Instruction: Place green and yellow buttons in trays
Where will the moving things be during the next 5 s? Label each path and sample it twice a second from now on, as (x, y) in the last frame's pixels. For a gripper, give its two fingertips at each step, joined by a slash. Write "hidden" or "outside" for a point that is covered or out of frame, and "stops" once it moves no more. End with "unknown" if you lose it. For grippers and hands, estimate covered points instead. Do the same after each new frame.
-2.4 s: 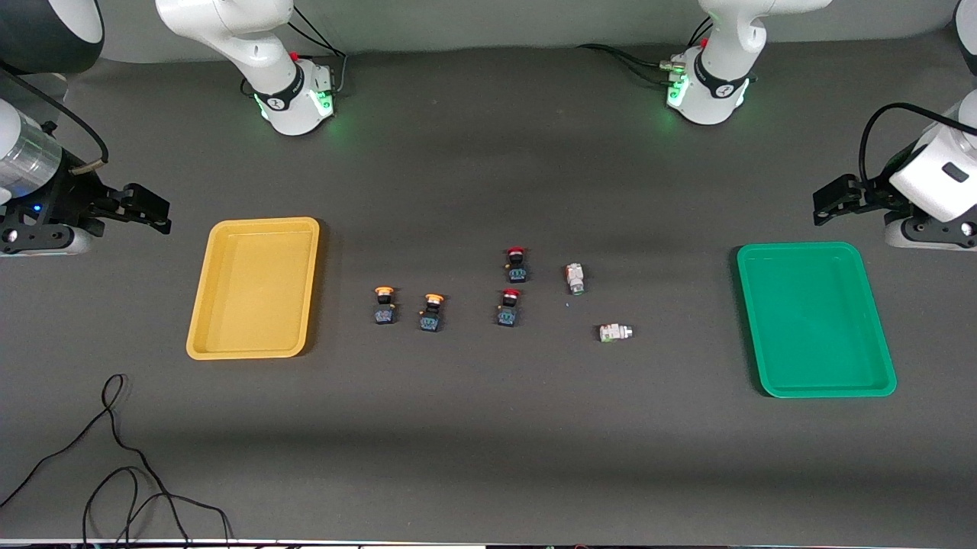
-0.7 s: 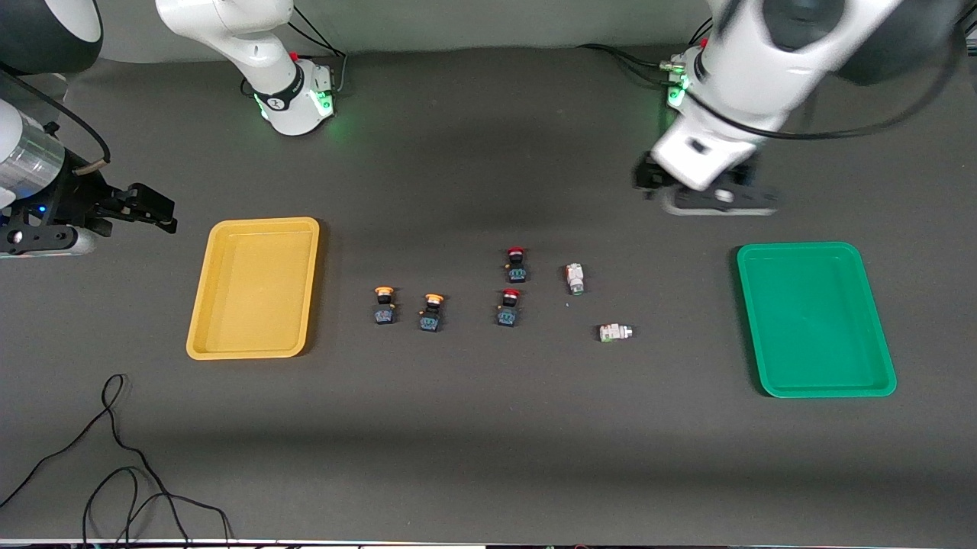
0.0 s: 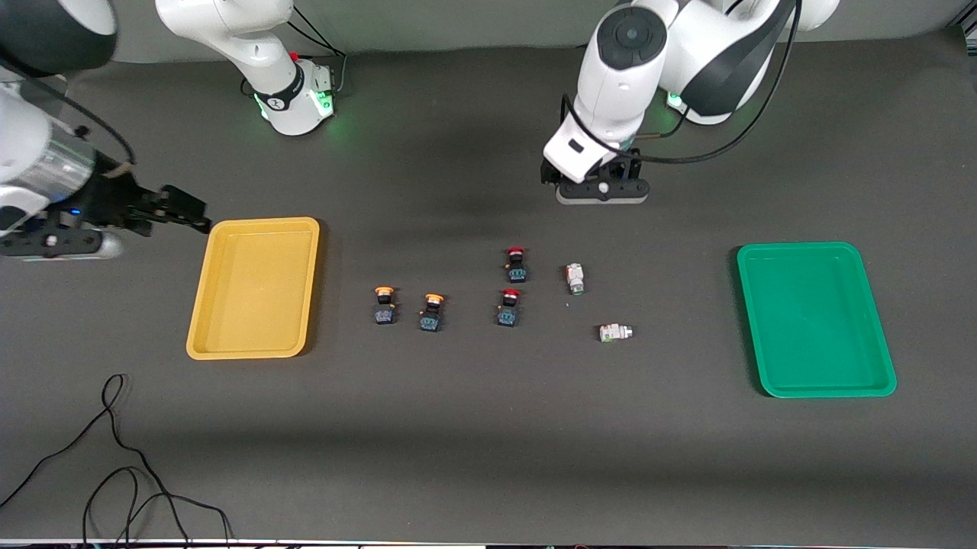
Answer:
yellow-capped black button: (385, 305) (385, 305) (385, 305) (385, 305) (386, 305) (388, 306) (343, 293) (308, 288) (277, 287) (255, 286) (272, 292)
white button with red patch: (574, 278) (574, 278) hidden hidden hidden hidden (646, 227) (693, 254) (751, 287) (798, 315) (789, 319)
robot's left gripper: (559, 189)/(609, 188) (557, 230)/(601, 228) (558, 265)/(598, 260) (556, 274)/(593, 268) (565, 274)/(579, 272) (563, 274)/(577, 271) (617, 225)/(633, 221) (769, 241)/(786, 240) (822, 268)/(839, 267) (785, 305)/(800, 304) (776, 314)/(792, 312)
robot's right gripper: (153, 231)/(207, 229) (259, 260)/(309, 263) (317, 285)/(361, 288) (349, 300)/(389, 303) (364, 310)/(402, 313) (379, 314)/(396, 315) (344, 304)/(363, 307) (249, 280)/(269, 283) (223, 286)/(242, 287) (247, 293)/(264, 293) (265, 299)/(282, 300)

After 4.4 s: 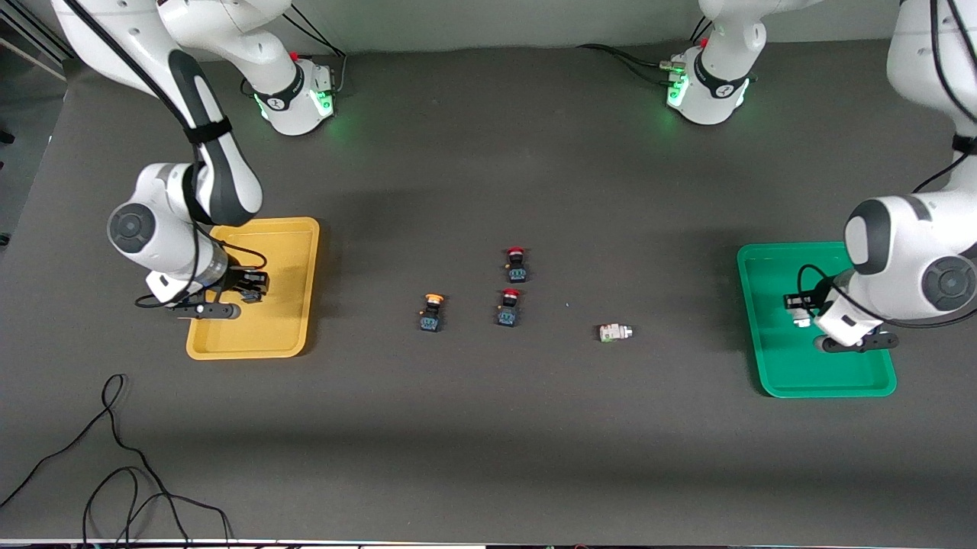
yellow-capped black button: (252, 285) (270, 291) (278, 294) stops
yellow-capped black button: (432, 313) (432, 313) (432, 313) (432, 313) (432, 313) (432, 313) (432, 313) (433, 313) (433, 313) (422, 309) (343, 282)
robot's left gripper: (788, 302)/(803, 301) (777, 314)/(791, 312) (780, 315)/(821, 309) (827, 283)/(883, 278) (752, 287)/(806, 283) (659, 304)/(704, 286) (605, 301)/(632, 264) (596, 304)/(614, 267) (609, 325)/(622, 289) (606, 337)/(614, 299) (610, 348)/(614, 310)
robot's right gripper: (245, 291)/(262, 291) (261, 299)/(278, 300) (271, 301)/(288, 301) (255, 298)/(294, 299) (234, 292)/(278, 294) (317, 293)/(360, 301) (388, 306)/(428, 316) (407, 314)/(445, 323) (416, 318)/(442, 324) (416, 322)/(433, 326) (335, 290)/(354, 295)

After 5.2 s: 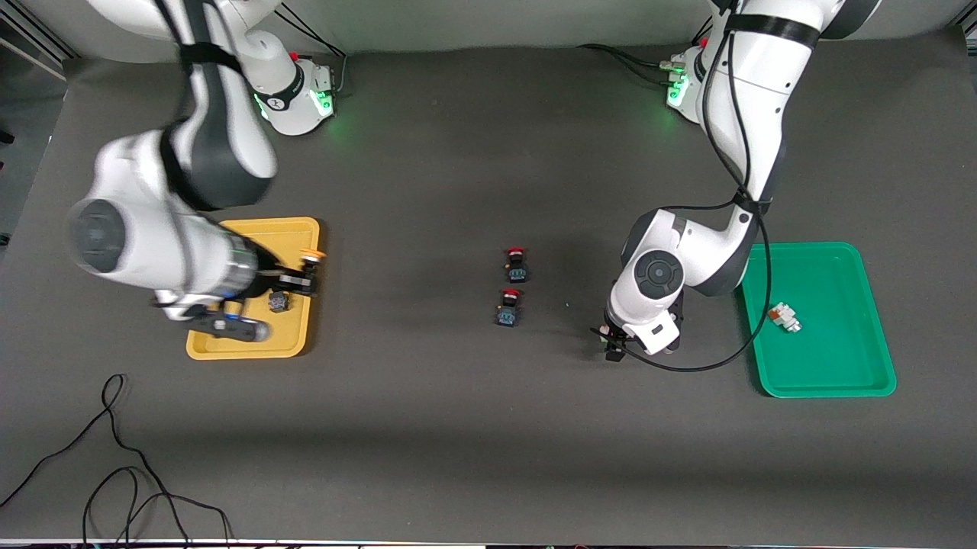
yellow-capped black button: (310, 271) (208, 263) (204, 277) (219, 288) (234, 292) stops
white and green button: (615, 331) (615, 331) (617, 332) (636, 326) (724, 300) (844, 287) (840, 308) (837, 322) stops
robot's left gripper: (609, 350)/(613, 311) (608, 347)/(611, 320) (608, 342)/(610, 328) (622, 339)/(624, 324) (718, 304)/(727, 289) (846, 287)/(860, 277) (848, 308)/(863, 303) (829, 318)/(845, 315) (847, 314)/(893, 308) (863, 287)/(922, 286) (841, 265)/(908, 269)
robot's right gripper: (292, 282)/(312, 286) (200, 276)/(219, 274) (181, 293)/(199, 289) (219, 297)/(235, 294) (228, 303)/(245, 298) (202, 301)/(236, 292) (156, 270)/(202, 267) (76, 232)/(131, 232) (79, 232)/(135, 233) (86, 233)/(142, 233) (87, 240)/(143, 240)

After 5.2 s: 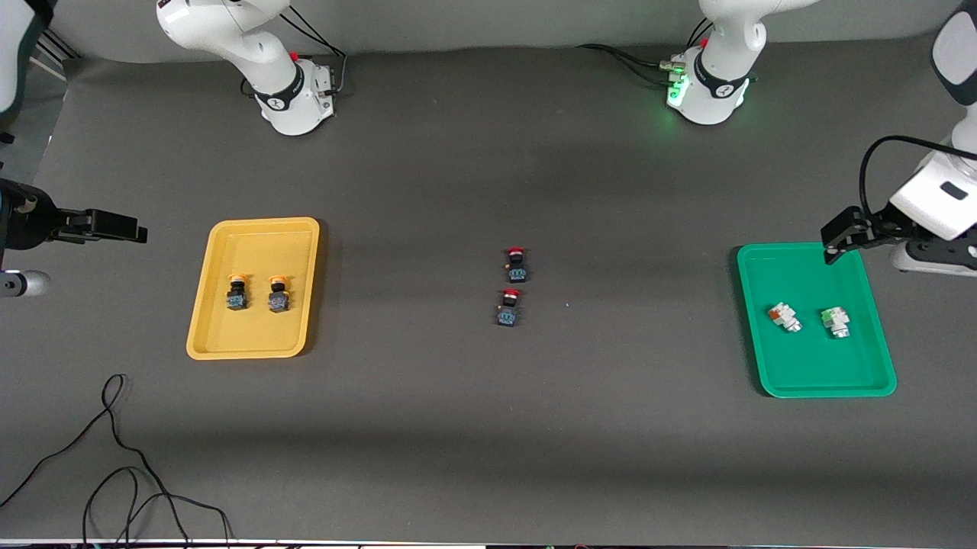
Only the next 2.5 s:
robot's left gripper: (830, 260)/(898, 266) (819, 260)/(885, 262) (830, 262)/(897, 261) (825, 247)/(890, 246) (819, 226)/(883, 224) (818, 225)/(882, 223)

